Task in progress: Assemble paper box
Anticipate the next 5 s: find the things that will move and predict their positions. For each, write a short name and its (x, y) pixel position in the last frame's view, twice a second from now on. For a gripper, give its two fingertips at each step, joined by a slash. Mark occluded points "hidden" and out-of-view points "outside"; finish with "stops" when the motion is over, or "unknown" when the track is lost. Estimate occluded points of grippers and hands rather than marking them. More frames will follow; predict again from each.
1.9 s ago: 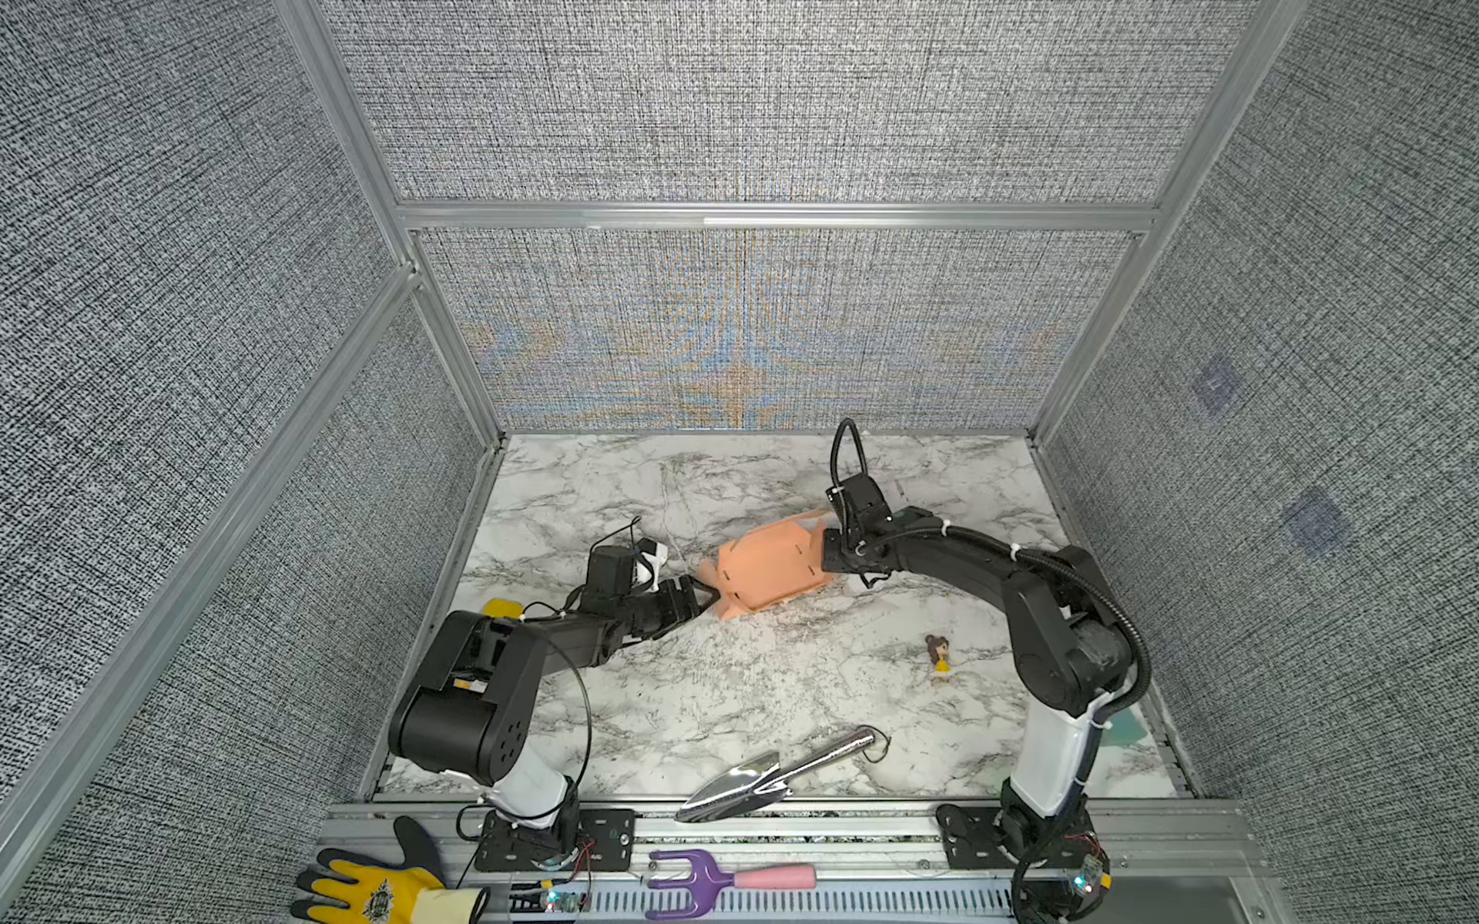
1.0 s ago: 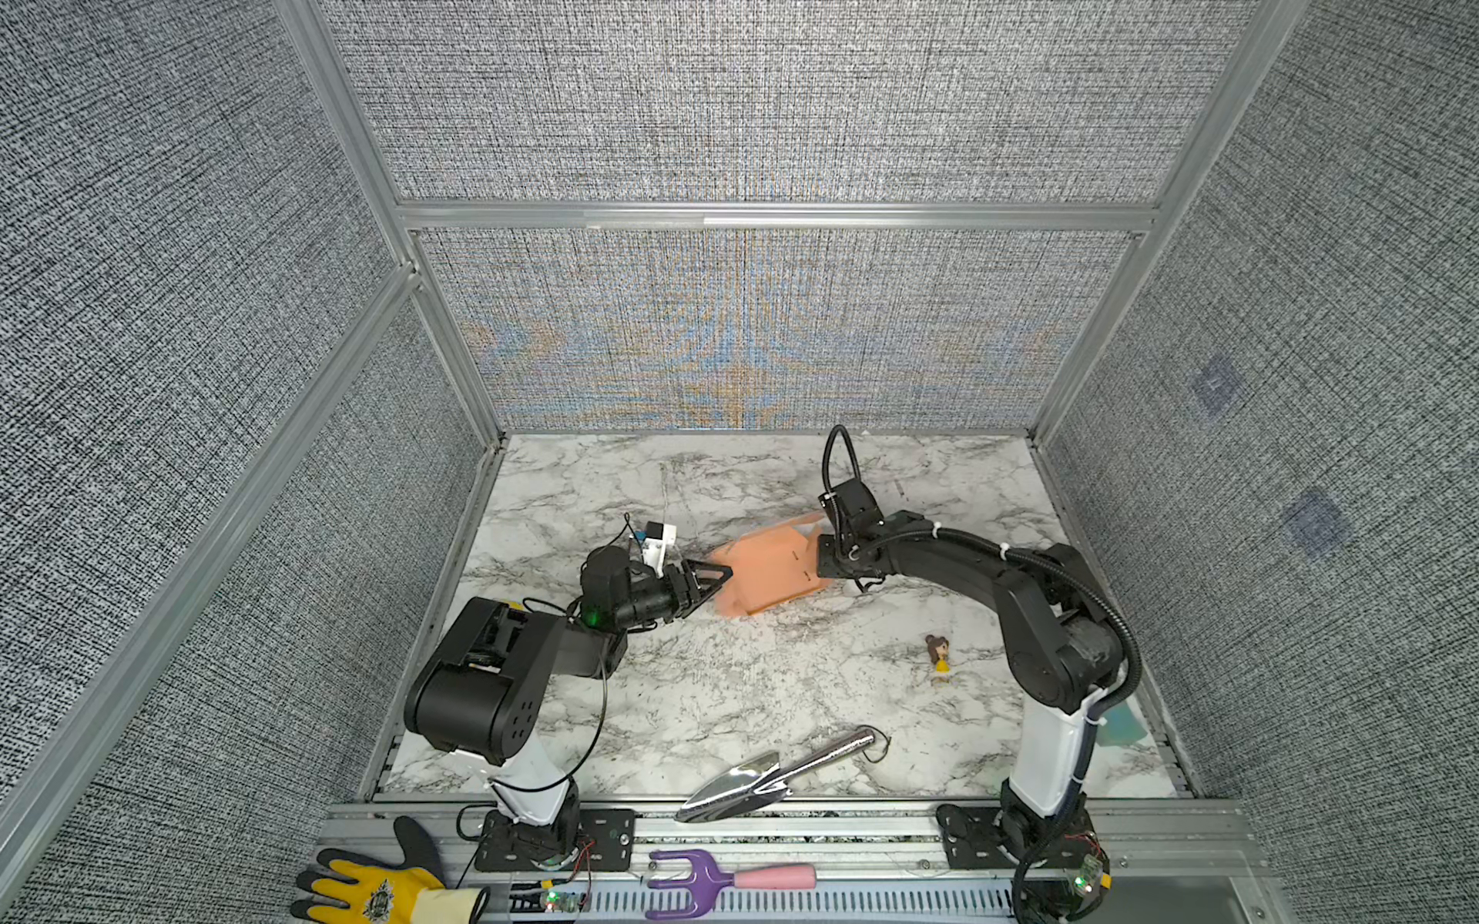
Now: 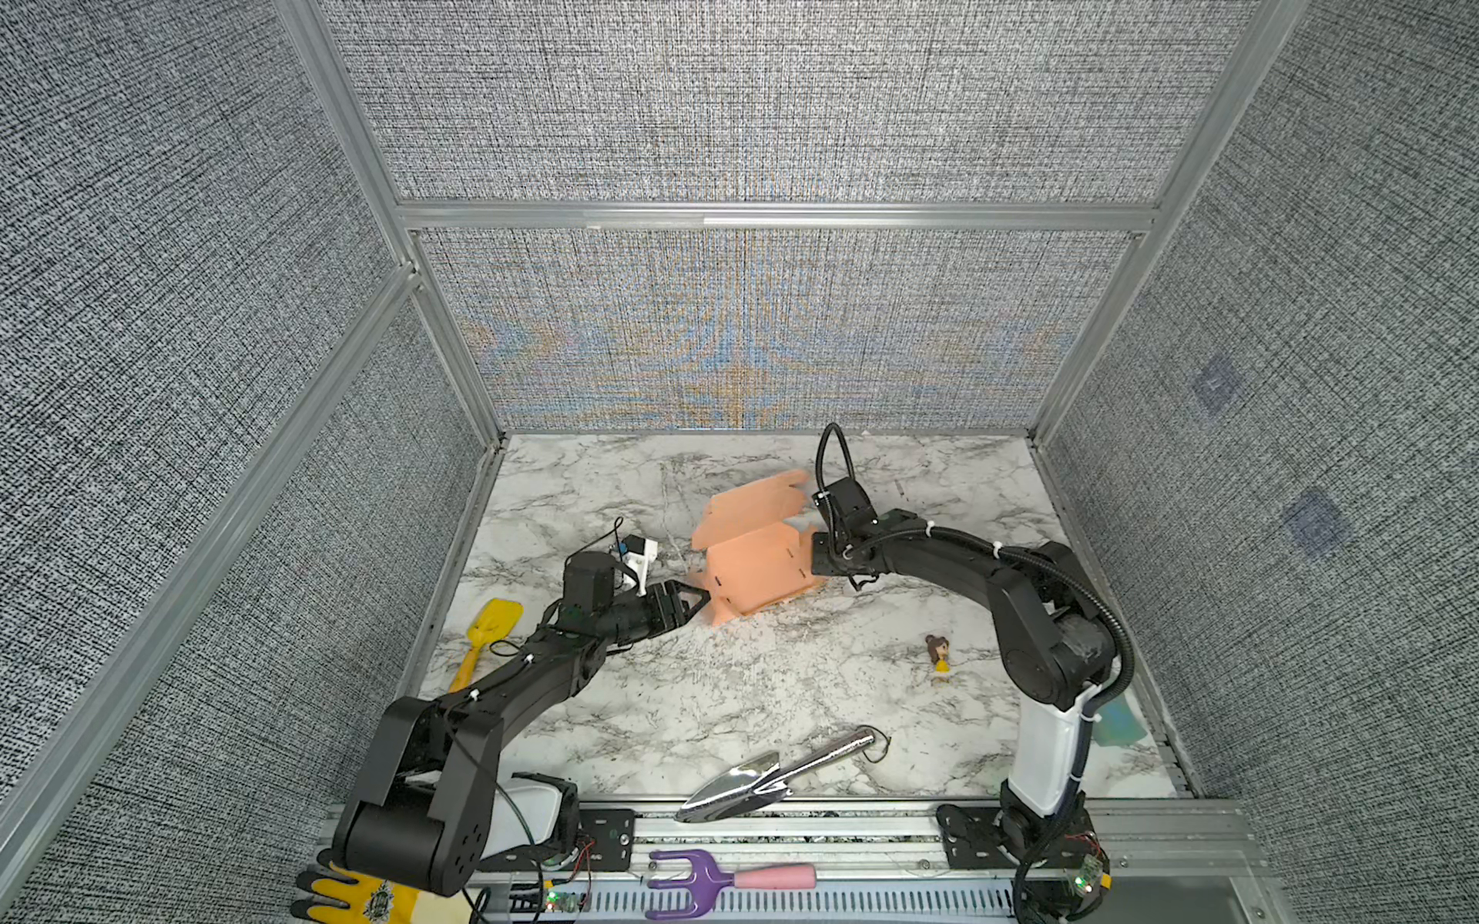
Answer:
robot's left gripper: (689, 605)/(709, 597) (677, 626)/(697, 614) (677, 622)/(695, 609) (687, 617)/(703, 605) (692, 614)/(707, 603) (695, 615)/(708, 604) (699, 610)/(711, 600) (668, 592)/(690, 580) (648, 581)/(673, 564) (660, 560)/(680, 546) (679, 538)/(680, 537)

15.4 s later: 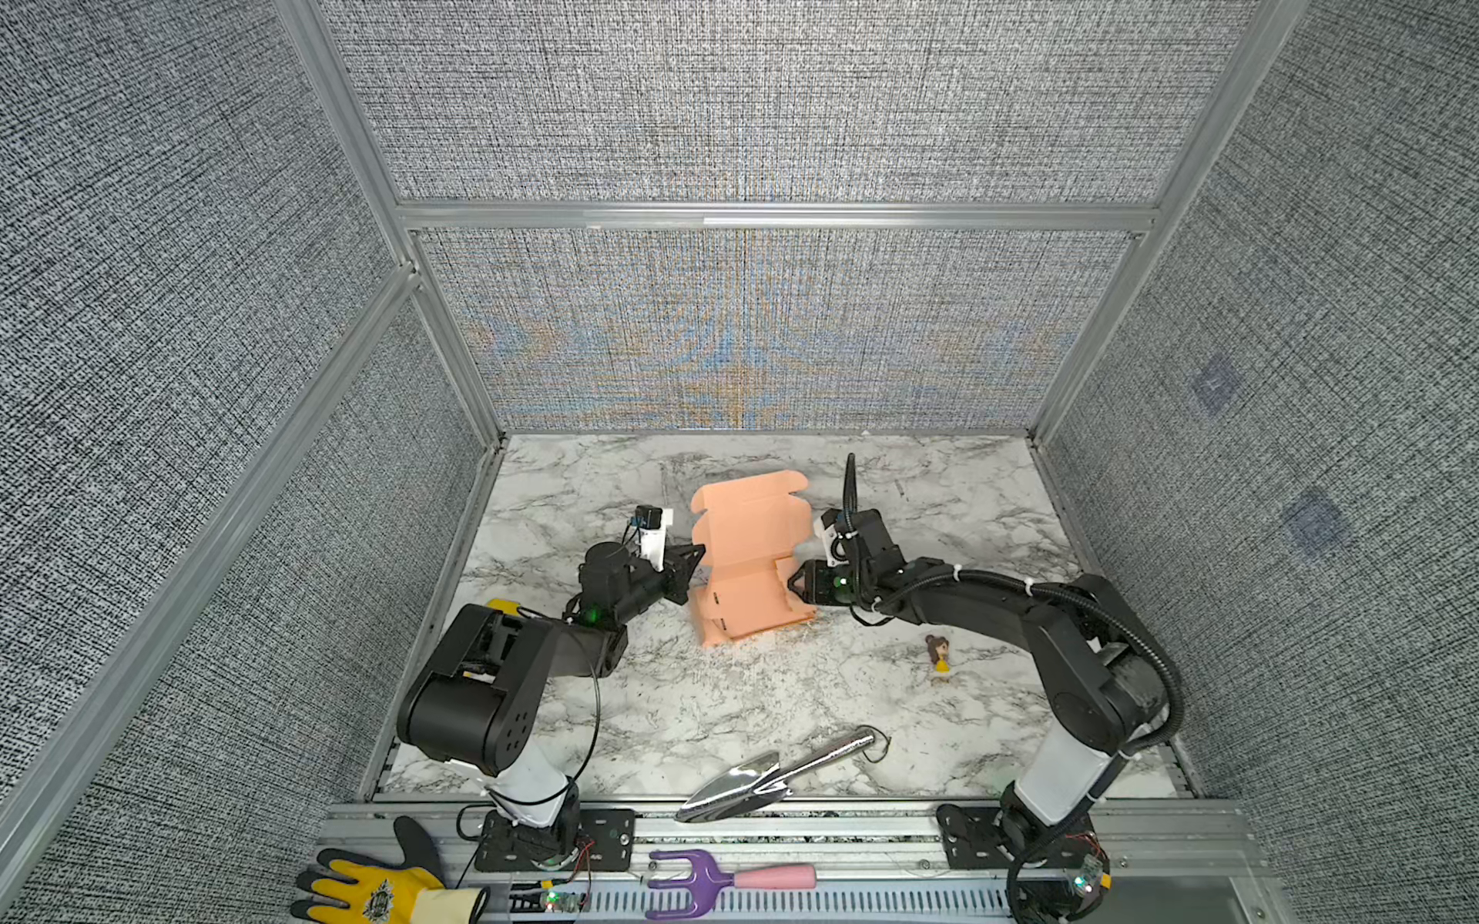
robot's right gripper: (789, 584)/(809, 585) (791, 596)/(825, 596) (780, 589)/(808, 588) (792, 579)/(821, 578) (814, 581)/(844, 579) (830, 570)/(857, 573) (822, 573)/(844, 578) (830, 560)/(846, 567) (822, 577)/(831, 581) (809, 586)/(818, 591) (810, 572)/(817, 584)

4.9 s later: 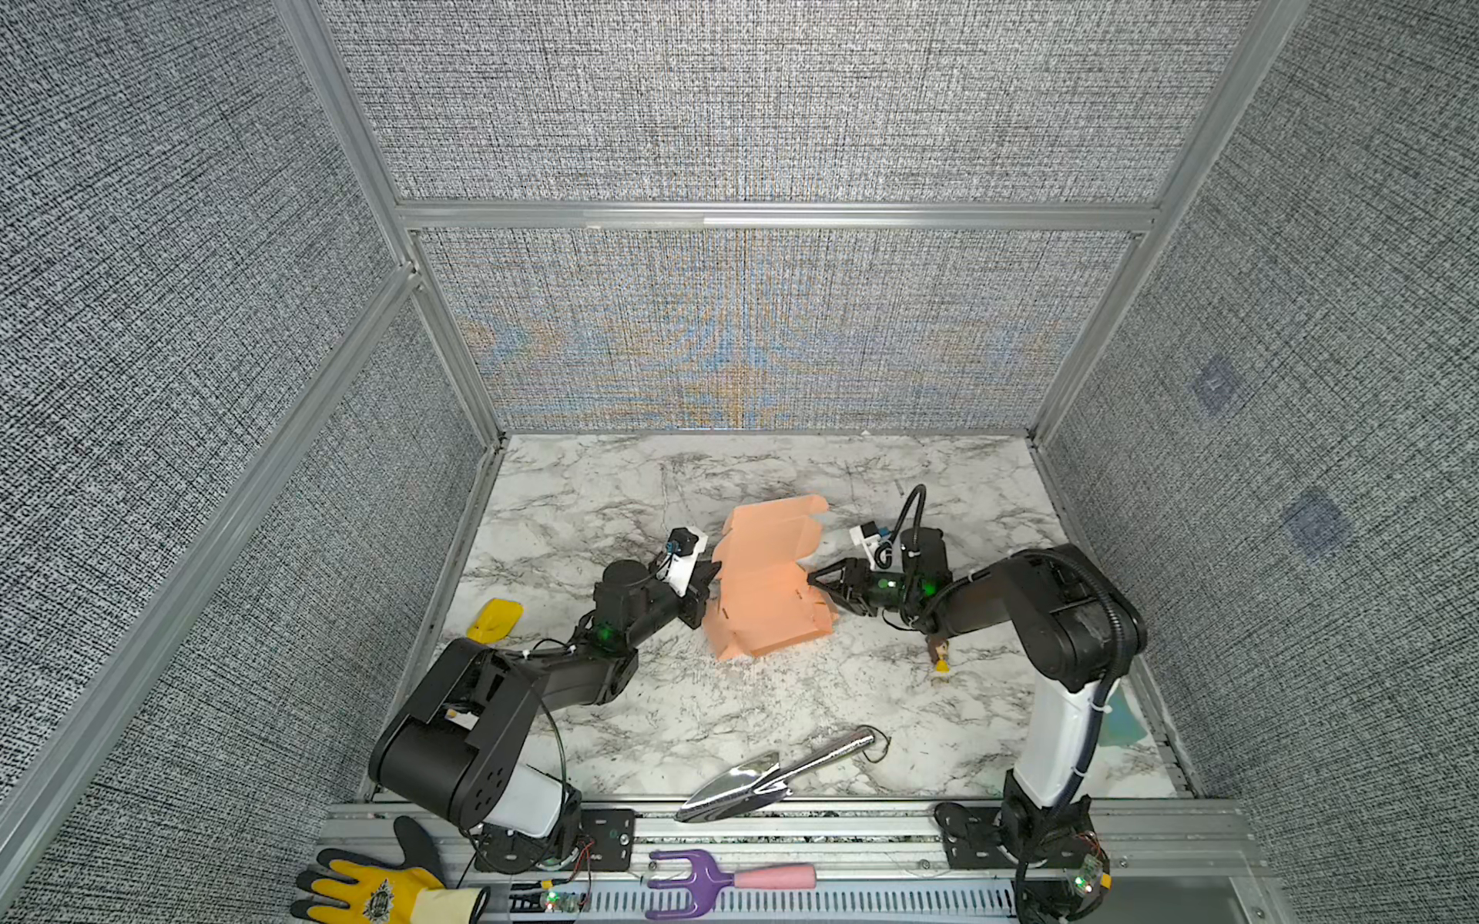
salmon-pink paper box: (770, 577) (770, 577) (771, 579) (768, 582) (760, 587) (760, 603) (760, 619) (779, 617) stops
robot's left gripper: (719, 564)/(719, 564) (719, 564)/(720, 565) (720, 564)/(720, 565) (723, 562)/(724, 562) (707, 577)/(708, 577) (698, 611)/(698, 612) (703, 614)/(703, 615) (723, 615)/(724, 616) (733, 615)/(733, 615) (725, 613)/(725, 613) (720, 607)/(720, 608)
robot's right gripper: (808, 578)/(817, 588) (809, 564)/(816, 576) (806, 572)/(820, 581) (816, 573)/(833, 580) (832, 582)/(850, 589) (823, 595)/(841, 601) (813, 596)/(830, 601) (807, 597)/(824, 601) (808, 598)/(826, 601) (819, 591)/(843, 591) (841, 615)/(865, 622)

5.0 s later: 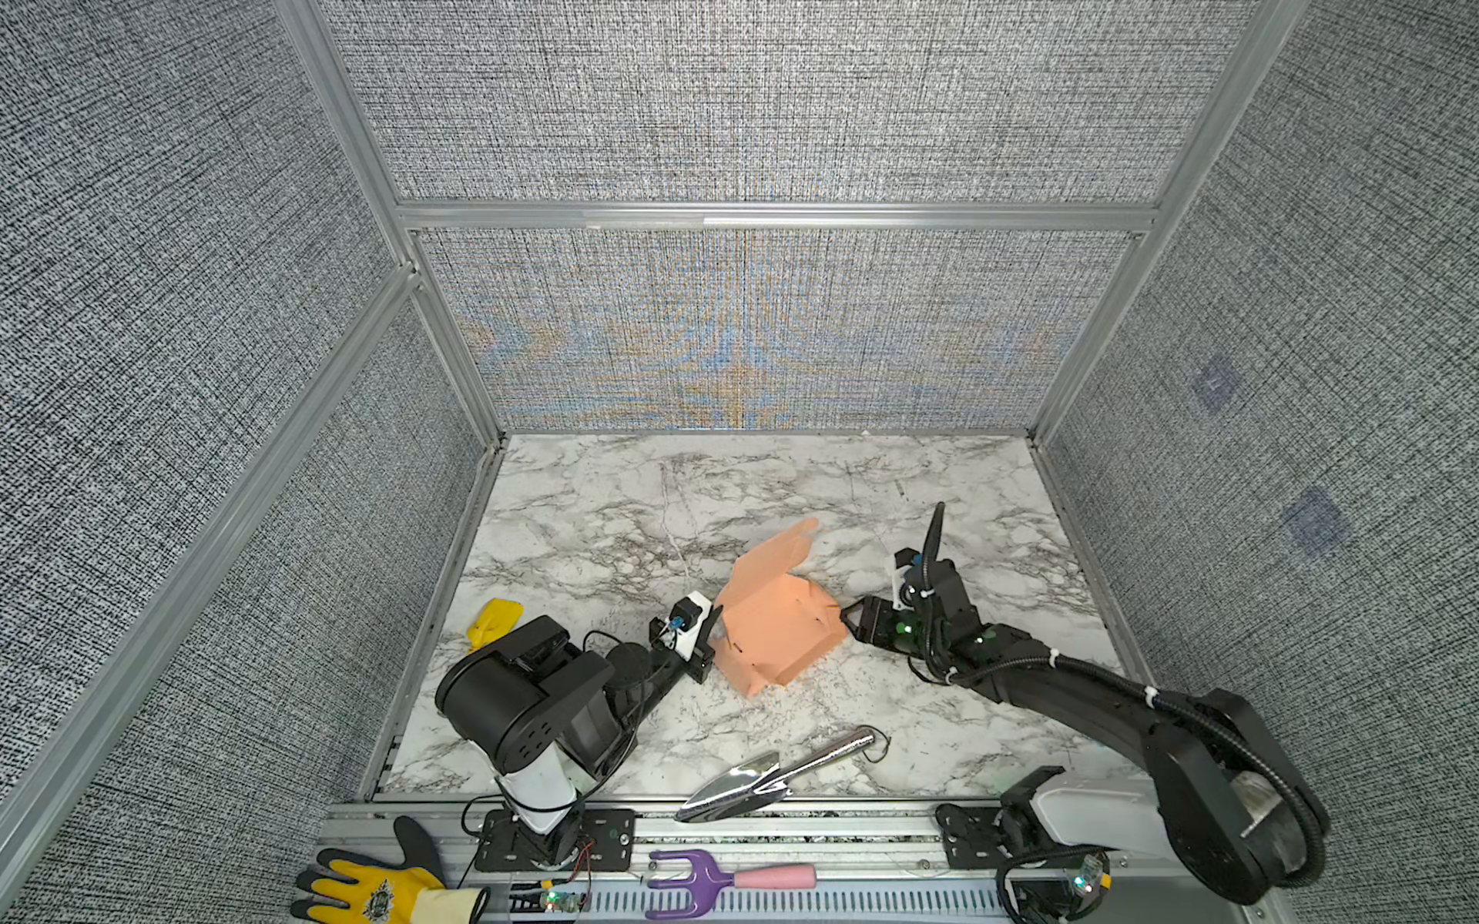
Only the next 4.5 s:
robot's right gripper: (841, 615)/(865, 622) (820, 629)/(838, 641) (828, 638)/(845, 648) (828, 644)/(844, 654) (844, 651)/(861, 662) (834, 646)/(841, 652) (825, 628)/(831, 631) (816, 629)/(825, 630) (827, 613)/(848, 614) (840, 608)/(858, 607)

